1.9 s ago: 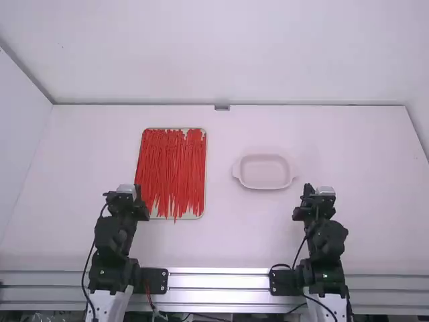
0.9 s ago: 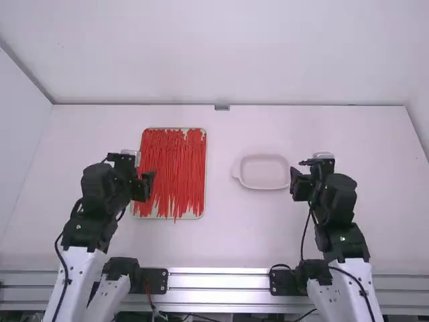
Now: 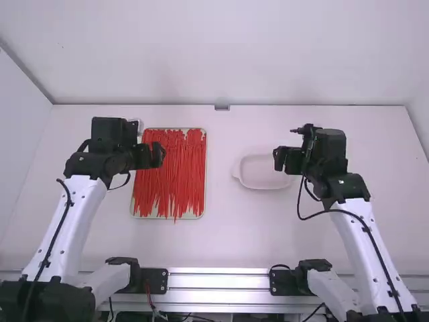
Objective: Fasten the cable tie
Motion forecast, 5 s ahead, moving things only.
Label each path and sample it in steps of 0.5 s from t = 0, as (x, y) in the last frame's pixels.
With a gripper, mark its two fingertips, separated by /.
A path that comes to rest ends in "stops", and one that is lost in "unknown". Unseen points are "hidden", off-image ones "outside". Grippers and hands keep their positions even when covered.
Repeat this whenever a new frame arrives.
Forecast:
robot's left gripper: (137, 155)/(165, 152) (138, 155)/(165, 150) (137, 146)/(164, 141) (143, 138)/(168, 133) (147, 142)/(171, 136) (153, 145)/(175, 140) (158, 146)/(173, 143) (163, 151)/(171, 149) (164, 152)/(170, 150) stops
robot's right gripper: (273, 152)/(301, 153) (265, 154)/(294, 152) stops

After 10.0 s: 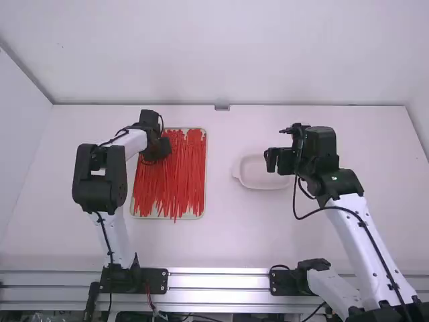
red cable tie: (157, 169) (157, 169) (156, 164) (159, 160) (164, 157) (168, 153) (181, 146) (195, 142) (204, 148) (208, 145) (210, 141)
robot's left gripper: (165, 154)/(166, 154) (166, 153)/(166, 153) (162, 148)/(162, 148) (152, 124)/(152, 124) (148, 124)/(148, 124) (164, 133)/(164, 133) (178, 123)/(178, 123) (193, 123)/(193, 123) (204, 131)/(204, 131) (205, 126)/(205, 126) (205, 119)/(205, 119)
robot's right gripper: (264, 154)/(293, 152) (264, 154)/(293, 152) (264, 154)/(293, 152) (264, 154)/(292, 152) (260, 153)/(288, 151) (246, 158)/(268, 147) (234, 170)/(243, 146) (234, 172)/(229, 140) (225, 169)/(219, 134) (220, 171)/(213, 137) (214, 165)/(211, 139)

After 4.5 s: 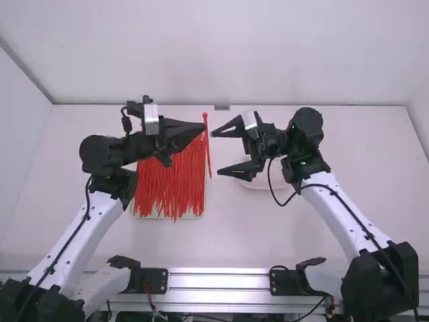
red cable tie: (208, 145) (210, 141) (212, 141) (212, 142) (212, 145) (212, 145) (212, 144) (211, 142) (205, 136) (204, 127) (205, 127)
robot's left gripper: (205, 126)/(205, 126) (205, 119)/(205, 119) (205, 115)/(205, 115) (204, 107)/(207, 125) (204, 107)/(207, 130) (209, 106)/(211, 122) (210, 112)/(211, 120) (211, 117)/(211, 117) (202, 106)/(202, 106) (206, 85)/(206, 85) (203, 82)/(203, 82)
robot's right gripper: (220, 171)/(213, 137) (214, 165)/(211, 139) (213, 154)/(212, 145) (212, 149)/(212, 149) (212, 150)/(212, 150) (212, 150)/(212, 150) (212, 150)/(212, 150) (212, 151)/(212, 150) (219, 164)/(216, 130) (219, 161)/(220, 128) (224, 159)/(226, 123)

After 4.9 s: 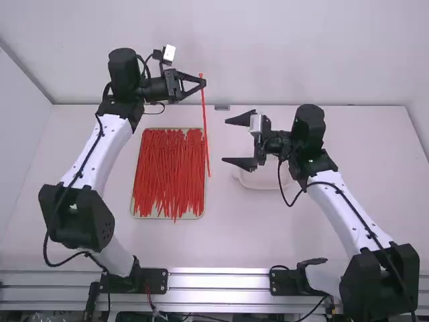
red cable tie: (205, 125) (203, 135) (201, 145) (204, 149) (207, 149) stops
robot's left gripper: (205, 81)/(205, 81) (204, 92)/(204, 92) (204, 102)/(204, 102) (207, 109)/(207, 109) (208, 109)/(208, 109) stops
robot's right gripper: (223, 159)/(226, 123) (225, 165)/(224, 128) (222, 181)/(220, 160) (217, 180)/(217, 166) (211, 185)/(210, 174) (202, 182)/(200, 174) (205, 177)/(204, 171) (208, 176)/(207, 171) (208, 177)/(207, 173) stops

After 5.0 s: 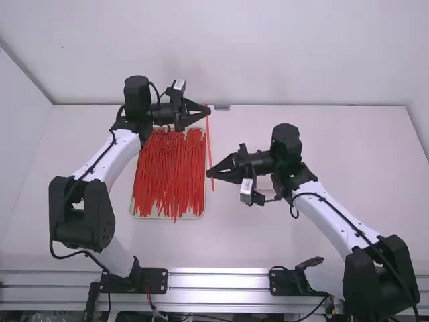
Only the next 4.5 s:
red cable tie: (210, 148) (210, 144) (212, 144) (212, 143) (207, 140) (203, 136) (199, 134) (198, 140) (198, 143) (199, 144)
robot's left gripper: (211, 111)/(211, 111) (211, 112)/(211, 112) (211, 112)/(211, 112) (212, 113)/(212, 113) (212, 101)/(212, 101) (204, 105)/(204, 105) (202, 106)/(202, 106) (202, 124)/(202, 124) stops
robot's right gripper: (208, 175)/(208, 175) (210, 170)/(210, 170) (212, 173)/(212, 173) (212, 168)/(212, 168) (210, 146)/(210, 146) (209, 136)/(209, 136) (194, 146)/(194, 146) (191, 152)/(191, 152) (191, 154)/(191, 154) (194, 151)/(194, 151)

